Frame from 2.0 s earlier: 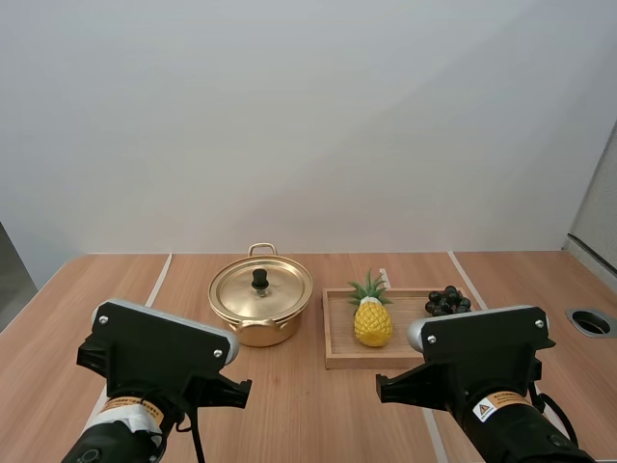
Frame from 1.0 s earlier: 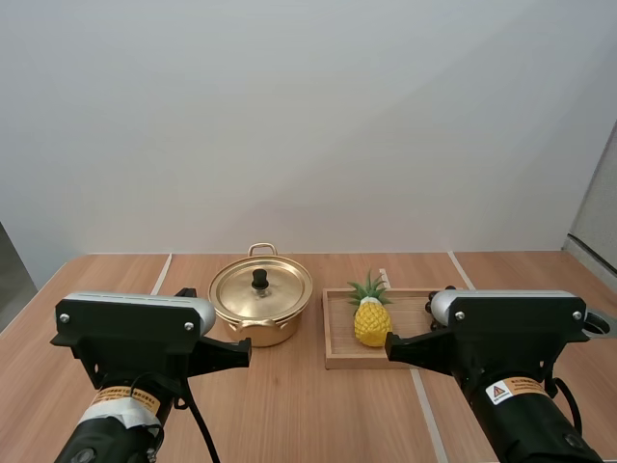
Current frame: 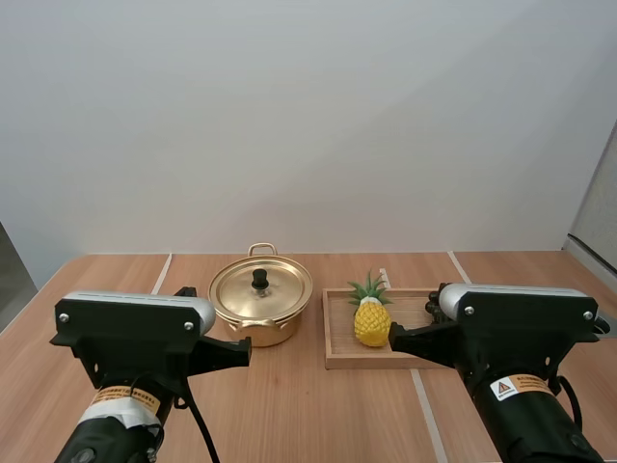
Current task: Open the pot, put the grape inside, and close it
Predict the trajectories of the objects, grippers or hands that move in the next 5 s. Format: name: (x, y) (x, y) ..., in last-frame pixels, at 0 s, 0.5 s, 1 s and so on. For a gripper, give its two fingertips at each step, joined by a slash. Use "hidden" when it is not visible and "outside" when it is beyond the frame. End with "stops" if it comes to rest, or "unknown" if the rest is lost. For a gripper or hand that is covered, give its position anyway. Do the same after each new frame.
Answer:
robot's left gripper: (190, 296)/(190, 296) (114, 145)/(114, 145) outside outside (194, 100)/(194, 100) (214, 158)/(214, 158) (239, 185)/(249, 186) (219, 182)/(269, 188) (216, 202)/(262, 212) (211, 200)/(257, 209) (219, 243)/(261, 252)
robot's right gripper: (446, 294)/(446, 294) (544, 166)/(544, 166) outside (521, 83)/(521, 83) (495, 163)/(495, 163) (495, 227)/(495, 227) (505, 243)/(505, 243) (485, 244)/(546, 238) (471, 244)/(531, 243) (479, 244)/(540, 240) (479, 243)/(540, 241)

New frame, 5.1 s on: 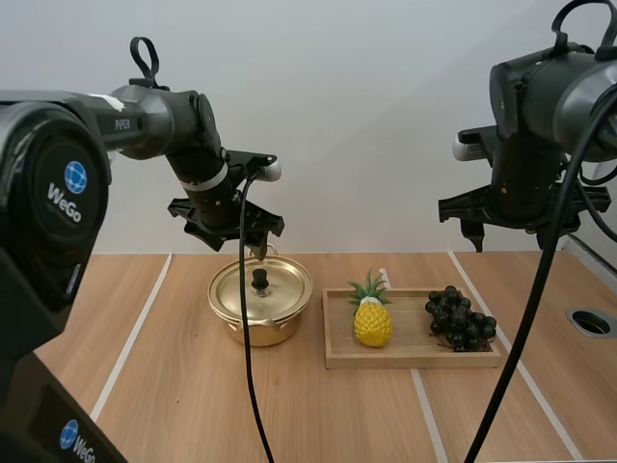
gold pot lid with black knob: (260, 287) (260, 287) (260, 287) (260, 287) (260, 277) (255, 217) (238, 113) (179, 0) hidden hidden hidden
robot's left gripper: (223, 245)/(264, 253) (238, 246)/(277, 254) (240, 260)/(277, 269) (243, 270)/(277, 281) (253, 276)/(267, 280) (252, 199)/(266, 203) (235, 94)/(254, 97) outside outside outside outside
robot's right gripper: (479, 243)/(540, 241) (479, 243)/(540, 241) (479, 242)/(540, 240) (478, 241)/(539, 239) (478, 241)/(539, 238) (478, 241)/(539, 238) (477, 236)/(537, 234) (466, 221)/(524, 220) (452, 239)/(507, 239) (443, 271)/(494, 271) (436, 285)/(483, 284)

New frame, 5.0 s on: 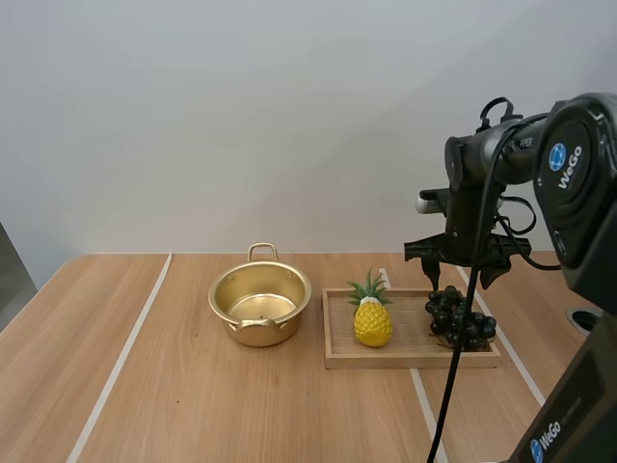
bunch of dark grapes: (460, 319) (460, 319) (460, 320) (464, 311) (466, 263) (413, 211) (359, 160) (318, 185) (280, 229) (261, 259) (256, 278)
robot's right gripper: (436, 285)/(483, 284) (430, 308)/(475, 307) (432, 326)/(475, 323) (440, 323)/(469, 321) (455, 259)/(486, 258) (461, 177)/(494, 172) (342, 147)/(370, 143) (280, 191)/(303, 180) (255, 240)/(275, 228) (233, 277)/(250, 260) (244, 288)/(258, 268)

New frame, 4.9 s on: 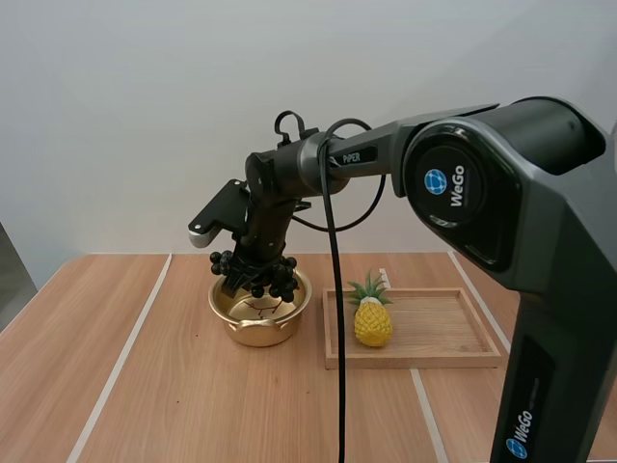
bunch of dark grapes: (255, 275) (259, 292) (262, 293) (268, 281) (265, 287) (262, 293) (264, 294) (262, 296) stops
robot's right gripper: (244, 287)/(259, 267) (252, 310)/(265, 291) (266, 309)/(280, 291) (267, 288)/(283, 271) (255, 309)/(272, 293) (266, 312)/(281, 295) (267, 312)/(282, 296) (266, 320)/(293, 293) (269, 320)/(294, 290) (255, 258)/(284, 228) (270, 177)/(308, 150)

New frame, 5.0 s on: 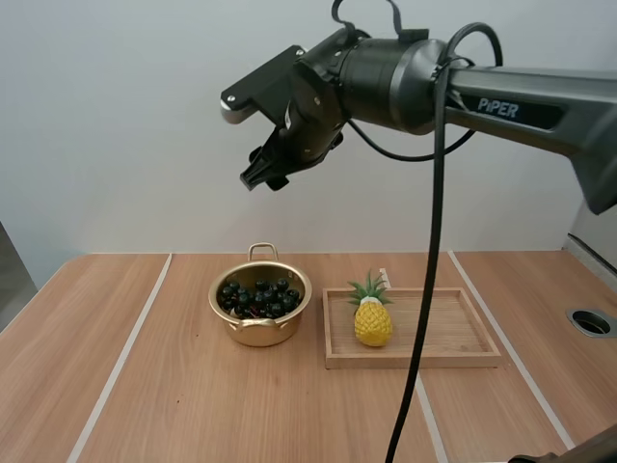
gold pot lid with black knob: hidden hidden hidden hidden (220, 56) (234, 125) (241, 177) (245, 221) (249, 264) (252, 277) (255, 282)
robot's left gripper: outside outside outside outside outside (228, 114)/(247, 116) (235, 167)/(252, 169) (236, 220)/(252, 224) (245, 254)/(261, 257) (251, 251)/(266, 253) (253, 265)/(268, 268)
robot's right gripper: (270, 177)/(308, 150) (360, 91)/(411, 71) (450, 21)/(520, 4) (468, 46)/(541, 32) (526, 37)/(526, 37) (546, 20)/(546, 20) stops

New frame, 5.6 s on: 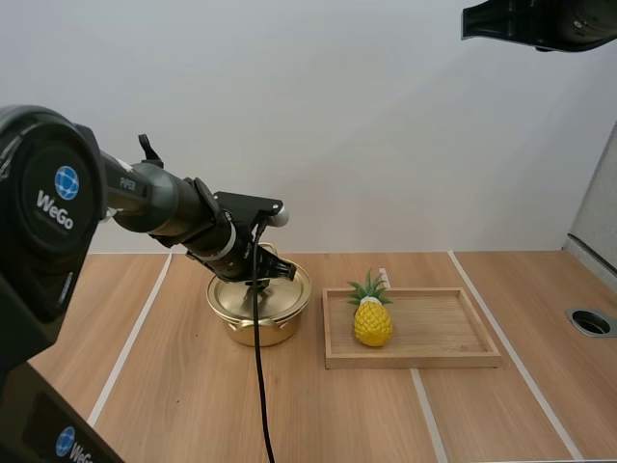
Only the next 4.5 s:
robot's left gripper: (252, 279)/(267, 282) (251, 282)/(266, 285) (251, 281)/(266, 284) (237, 270)/(277, 278) (234, 176)/(277, 185) outside outside outside outside outside
robot's right gripper: (545, 23)/(545, 23) (545, 25)/(546, 25) (545, 25)/(546, 25) (545, 25)/(546, 25) (545, 25)/(545, 25) (545, 24)/(545, 24) outside outside outside outside

